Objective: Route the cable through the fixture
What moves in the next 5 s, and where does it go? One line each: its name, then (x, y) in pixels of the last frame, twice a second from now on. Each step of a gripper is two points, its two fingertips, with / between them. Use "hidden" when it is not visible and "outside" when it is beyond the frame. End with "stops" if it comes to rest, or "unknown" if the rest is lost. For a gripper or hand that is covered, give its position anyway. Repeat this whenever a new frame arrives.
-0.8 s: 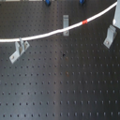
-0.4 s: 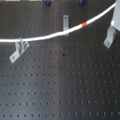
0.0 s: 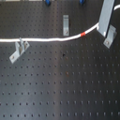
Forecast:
white cable with red band: (62, 39) (62, 37) (63, 34) (65, 29) (66, 28) (67, 28) (67, 28) stops
robot gripper: outside outside (112, 20)/(113, 19) (104, 23)/(106, 21) (101, 22)/(102, 21) (99, 22)/(100, 20) (100, 20)/(101, 18) (102, 18)/(104, 17) (98, 18)/(100, 16) (95, 18)/(97, 16) (91, 17)/(93, 16)

